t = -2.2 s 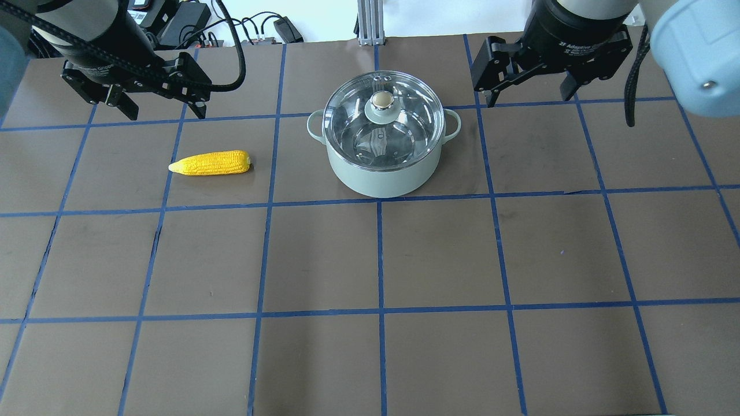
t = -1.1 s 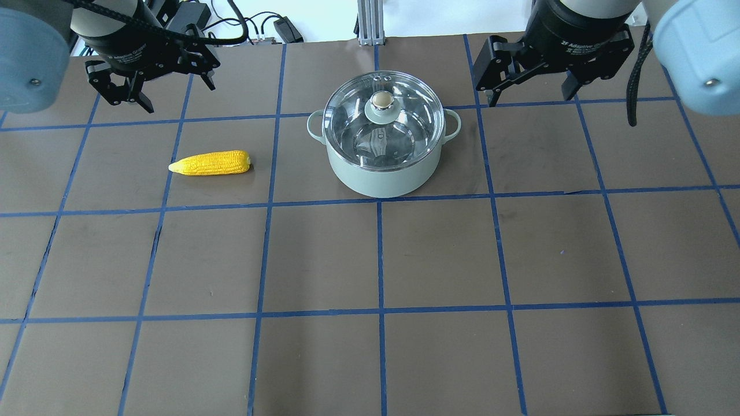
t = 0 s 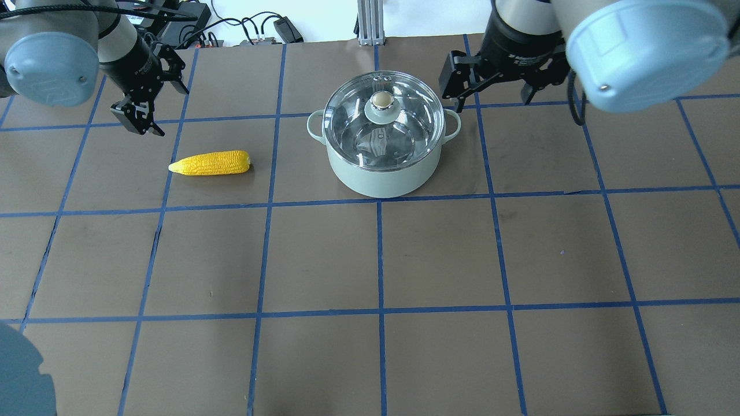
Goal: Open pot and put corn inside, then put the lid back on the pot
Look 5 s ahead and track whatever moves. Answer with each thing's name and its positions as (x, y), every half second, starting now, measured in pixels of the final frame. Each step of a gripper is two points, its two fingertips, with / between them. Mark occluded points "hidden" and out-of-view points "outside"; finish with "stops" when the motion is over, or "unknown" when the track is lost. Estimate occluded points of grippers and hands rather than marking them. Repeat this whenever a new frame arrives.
yellow corn cob: (212, 163) (212, 163) (212, 163) (212, 163) (212, 163) (212, 163) (212, 162) (200, 150) (195, 122) (223, 82) (289, 72)
glass pot lid: (383, 120) (383, 120) (383, 120) (383, 120) (383, 120) (383, 118) (384, 115) (424, 103) (472, 104) (503, 118) (506, 122)
robot's left gripper: (161, 132)/(183, 94) (189, 151)/(204, 117) (203, 157)/(212, 125) (209, 165)/(217, 134) (214, 172)/(220, 142) (215, 175)/(221, 146) (219, 172)/(222, 158) (212, 165)/(214, 154) (199, 135)/(199, 123) (229, 90)/(228, 77) (301, 81)/(300, 67)
robot's right gripper: (468, 109)/(531, 103) (399, 85)/(449, 84) (366, 96)/(409, 97) (365, 98)/(406, 100) (368, 101)/(403, 103) (374, 104)/(397, 105) (373, 98)/(397, 99) (396, 78)/(423, 78) (459, 74)/(490, 74) (489, 91)/(522, 91) (491, 95)/(524, 95)

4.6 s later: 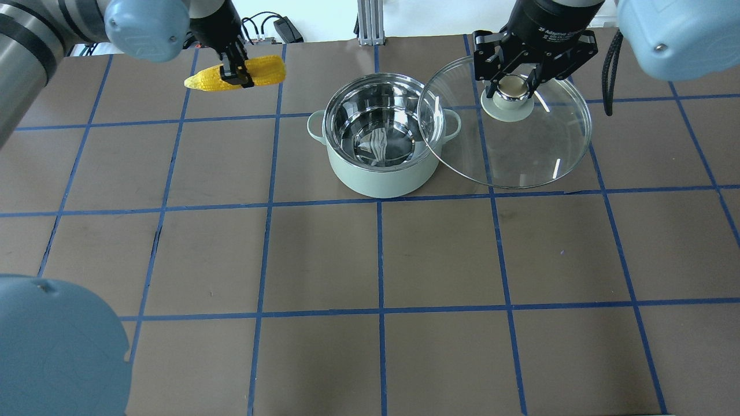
yellow corn cob: (236, 74) (305, 72) (340, 90) (368, 104) (376, 109) (380, 121) (391, 144) stops
glass pot lid: (505, 120) (507, 122) (511, 123) (521, 125) (535, 127) (535, 127) (535, 127) (516, 116) (423, 103) (404, 109) (390, 116)
robot's left gripper: (246, 85)/(245, 72) (317, 83)/(316, 69) (367, 103)/(366, 89) (381, 116)/(378, 102) (385, 115)/(383, 102) (385, 125)/(380, 90) (378, 107)/(373, 65) (312, 67)/(314, 14) (212, 62)/(233, 11) (182, 72)/(224, 32) (181, 81)/(233, 53)
robot's right gripper: (490, 93)/(523, 93) (492, 95)/(525, 94) (494, 94)/(528, 93) (509, 99)/(543, 98) (519, 100)/(553, 100) (520, 101)/(554, 100) (519, 100)/(554, 99) (501, 91)/(534, 88) (416, 81)/(445, 77) (384, 88)/(409, 87) (382, 93)/(406, 94)

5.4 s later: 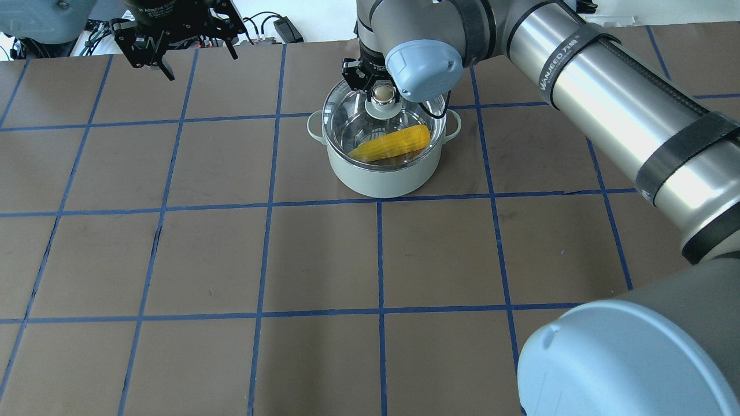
robot's left gripper: (174, 75)/(232, 55) (164, 64)/(226, 59) (164, 66)/(226, 65) (173, 71)/(234, 71) (176, 81)/(236, 82) (177, 82)/(237, 83) (178, 85)/(238, 86) (179, 94)/(239, 95) stops

